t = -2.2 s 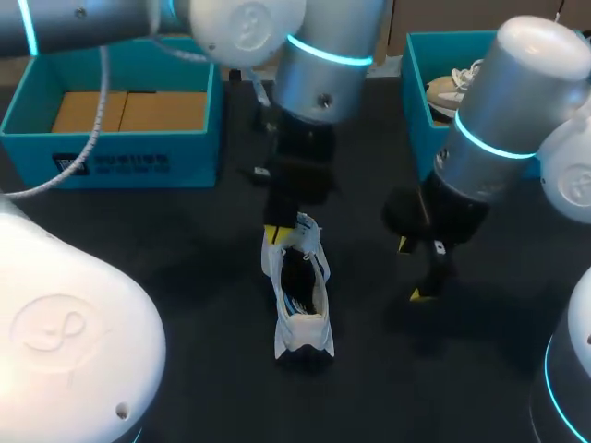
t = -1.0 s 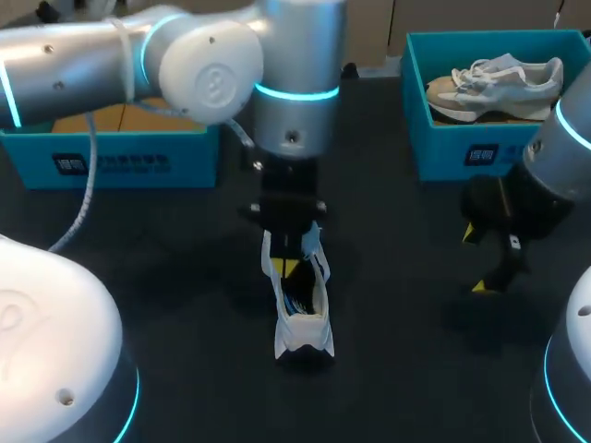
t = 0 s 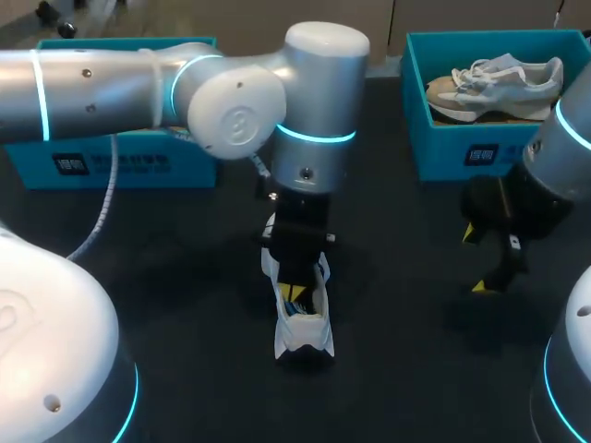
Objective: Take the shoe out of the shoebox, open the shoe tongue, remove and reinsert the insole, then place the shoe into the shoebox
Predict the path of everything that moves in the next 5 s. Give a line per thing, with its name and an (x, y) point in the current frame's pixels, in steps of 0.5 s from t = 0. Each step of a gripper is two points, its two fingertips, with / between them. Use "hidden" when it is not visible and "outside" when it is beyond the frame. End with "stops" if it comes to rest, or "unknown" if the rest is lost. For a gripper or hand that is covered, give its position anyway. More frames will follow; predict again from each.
robot's left gripper: (290, 298)/(289, 298) (284, 306)/(283, 306) (291, 310)/(290, 309) (281, 311)/(280, 311) (294, 317)/(293, 317) (289, 306)/(288, 306) (287, 317)/(286, 317) (297, 295)/(296, 295) (299, 292)/(298, 291) (299, 297)/(298, 297) (293, 313)/(292, 313)

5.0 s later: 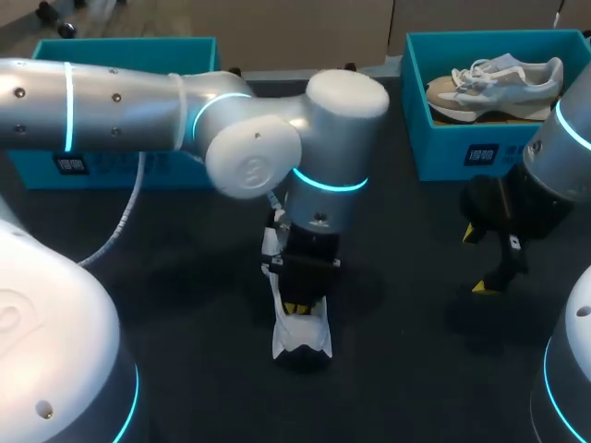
robot's left gripper: (293, 313)/(292, 313) (302, 314)/(301, 314) (300, 307)/(299, 307) (284, 308)/(283, 308) (296, 310)/(295, 310) (292, 296)/(291, 296) (279, 300)/(278, 299) (284, 306)/(283, 306) (278, 305)/(277, 305) (297, 298)/(296, 298) (298, 313)/(297, 313)

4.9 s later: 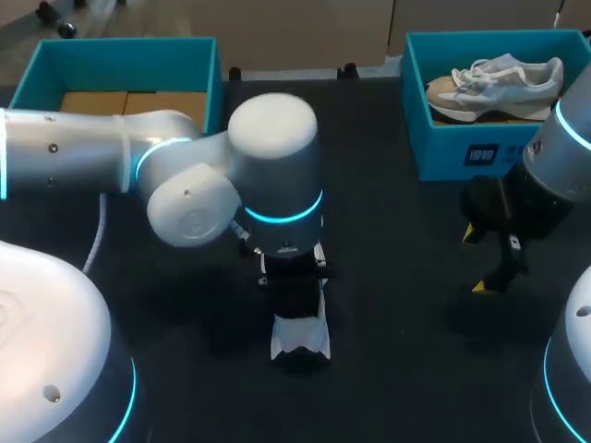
robot's left gripper: (298, 313)/(297, 313) (298, 300)/(297, 300) (292, 284)/(291, 284) (307, 281)/(283, 284) (320, 269)/(270, 276) (318, 250)/(268, 258) (309, 221)/(260, 230) (298, 230)/(280, 232) (298, 251)/(285, 253) (295, 269)/(282, 271) (293, 237)/(251, 253)

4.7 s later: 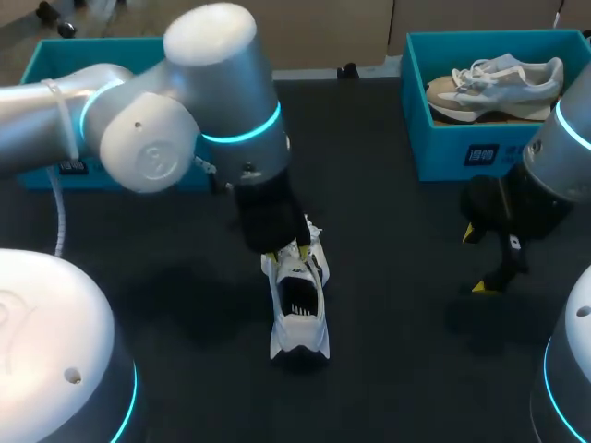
white sneaker with black logo: (296, 285) (296, 285) (296, 285) (296, 285) (296, 285) (296, 285) (296, 285) (299, 279) (301, 272) (302, 241) (278, 174)
robot's left gripper: (300, 256)/(280, 260) (291, 226)/(242, 251) (296, 249)/(256, 281) (286, 254)/(264, 300) (290, 291)/(276, 342) (292, 300)/(282, 350) (297, 316)/(288, 366) (300, 331)/(296, 373) (300, 350)/(299, 359) (298, 316)/(296, 323) (269, 247)/(267, 254)

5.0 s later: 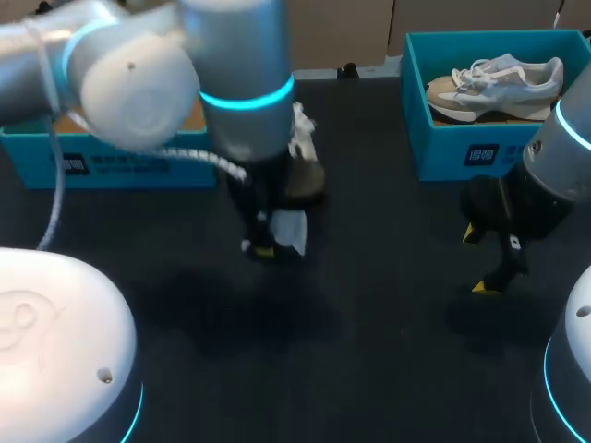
white sneaker with black logo: (278, 174) (205, 86) (172, 58) (140, 30) (102, 11) (96, 6) (83, 4) (86, 11) (95, 28) (99, 55) (102, 64)
robot's left gripper: (269, 247)/(267, 254) (202, 148)/(200, 154) (193, 125)/(191, 132) (129, 76)/(126, 81) (84, 48)/(82, 53) (76, 42)/(74, 47) (52, 26)/(48, 30) (29, 35)/(22, 38) (28, 47)/(19, 48) (11, 58)/(2, 56) (20, 64)/(12, 62)

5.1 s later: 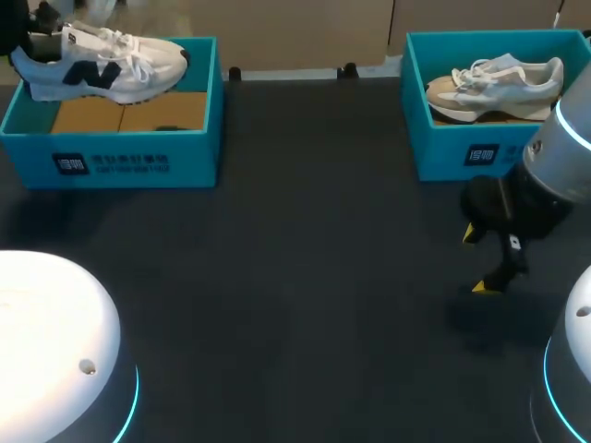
white sneaker with black logo: (102, 66) (109, 74) (113, 87) (115, 99) (110, 106) (111, 116) (115, 124) (116, 130) (117, 135) stops
robot's left gripper: (21, 63)/(12, 61) (33, 73)/(25, 71) (30, 79)/(22, 77) (41, 91)/(34, 89) (36, 100)/(29, 98) (37, 114)/(29, 111) (42, 122)/(34, 120) (48, 129)/(41, 127) (50, 137)/(43, 135) (52, 140)/(45, 138) (66, 135)/(32, 128)

